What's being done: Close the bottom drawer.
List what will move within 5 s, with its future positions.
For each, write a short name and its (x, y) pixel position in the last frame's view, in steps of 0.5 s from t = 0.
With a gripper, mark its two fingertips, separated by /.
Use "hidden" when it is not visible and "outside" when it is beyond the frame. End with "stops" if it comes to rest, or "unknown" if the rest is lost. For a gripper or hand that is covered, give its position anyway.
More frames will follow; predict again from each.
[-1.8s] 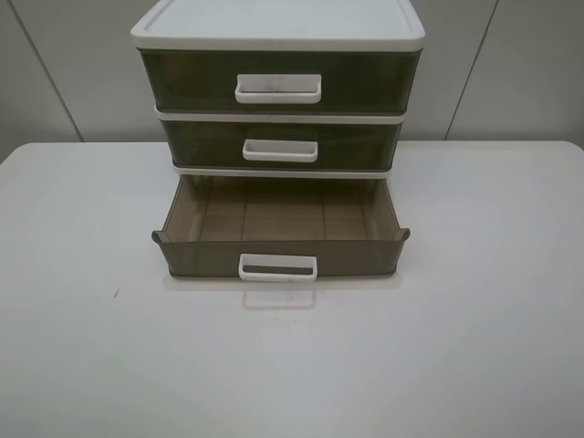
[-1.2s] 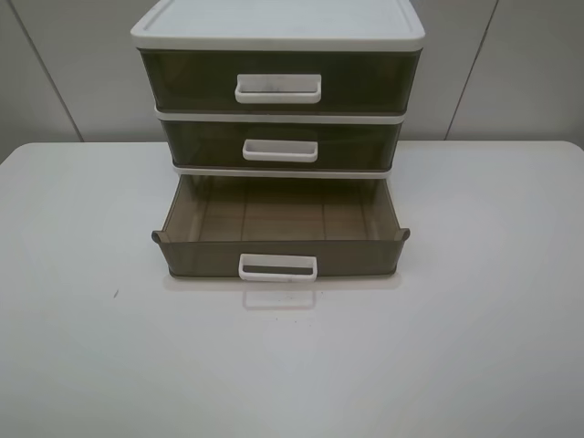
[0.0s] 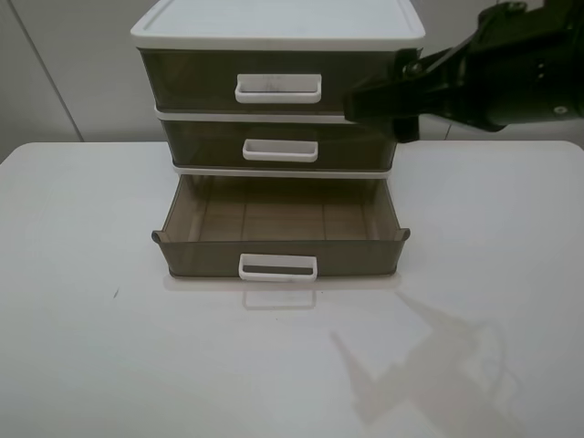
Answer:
translucent olive drawer with white handle: (280, 226) (280, 226) (280, 226) (280, 226) (280, 226) (280, 226) (281, 224) (282, 216) (280, 207) (282, 202) (280, 198)
black robot gripper: (347, 112)/(347, 99) (308, 211)/(308, 200) (315, 229)/(318, 220) (301, 237)/(305, 228) (271, 252)/(275, 243) (271, 255)/(276, 247) (273, 250)/(279, 243) (267, 239)/(273, 232) (263, 229)/(269, 223) (272, 219)/(278, 213) (269, 213)/(275, 207)

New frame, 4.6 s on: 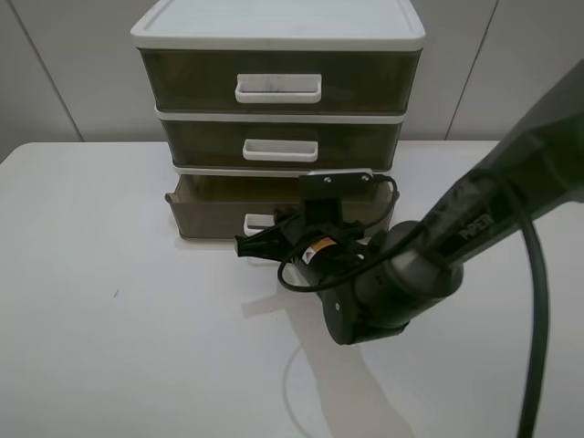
black robot gripper: (275, 218)/(281, 212) (267, 211)/(274, 206) (271, 203)/(277, 197) (274, 195)/(281, 189) (276, 193)/(282, 186) (363, 170)/(367, 160) outside outside outside outside outside

